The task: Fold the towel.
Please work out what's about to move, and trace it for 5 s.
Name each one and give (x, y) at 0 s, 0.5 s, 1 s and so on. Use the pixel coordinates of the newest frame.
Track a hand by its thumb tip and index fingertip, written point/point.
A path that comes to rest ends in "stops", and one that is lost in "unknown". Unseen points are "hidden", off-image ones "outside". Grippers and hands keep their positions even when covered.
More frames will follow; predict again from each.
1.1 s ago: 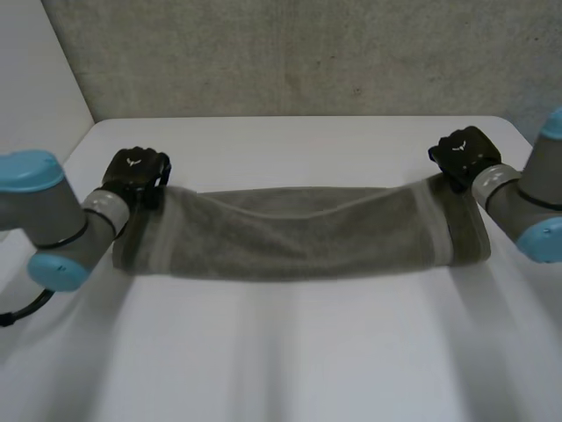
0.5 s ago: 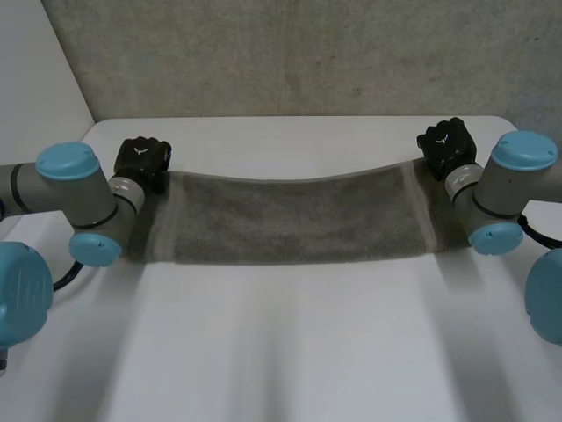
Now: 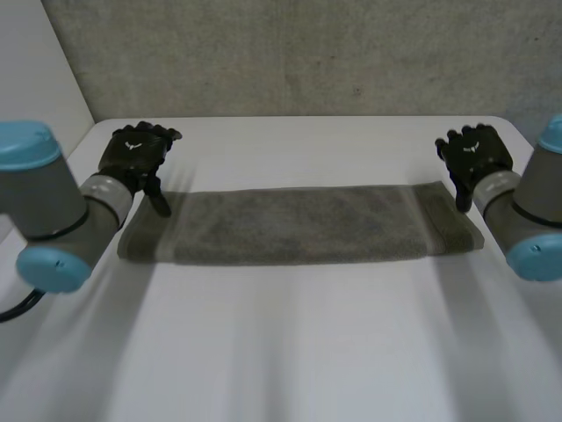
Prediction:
grey towel: (300, 225) (325, 227) (350, 230) (337, 231) (301, 234) (301, 234) (305, 235) (316, 238) (318, 238) (318, 238) (364, 252)
left robot hand: (167, 214)/(180, 136) (172, 225)/(184, 143) (176, 237)/(188, 150) (180, 244)/(191, 154) (184, 248)/(197, 158) (190, 252)/(204, 162) (193, 253)/(207, 162) (193, 252)/(208, 161) (191, 222)/(204, 124) (197, 238)/(212, 142) (191, 229)/(205, 129)
right robot hand: (463, 209)/(438, 144) (488, 194)/(468, 146) (514, 178)/(498, 147) (398, 179)/(381, 156) (305, 260)/(279, 222) (400, 276)/(375, 226) (405, 276)/(389, 242) (437, 272)/(426, 256) (410, 245)/(396, 211) (413, 276)/(395, 243) (463, 273)/(452, 249)

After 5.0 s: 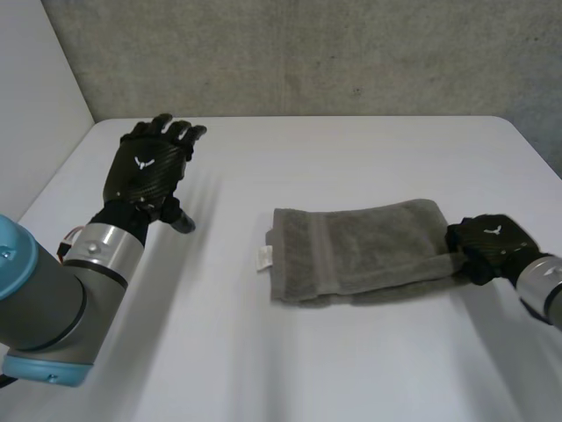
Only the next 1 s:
grey towel: (364, 252) (343, 255) (323, 258)
left robot hand: (191, 229)/(205, 129) (227, 244)/(240, 149) (264, 258)/(276, 168)
right robot hand: (463, 273)/(452, 249) (408, 263)/(389, 211) (354, 253)/(326, 173)

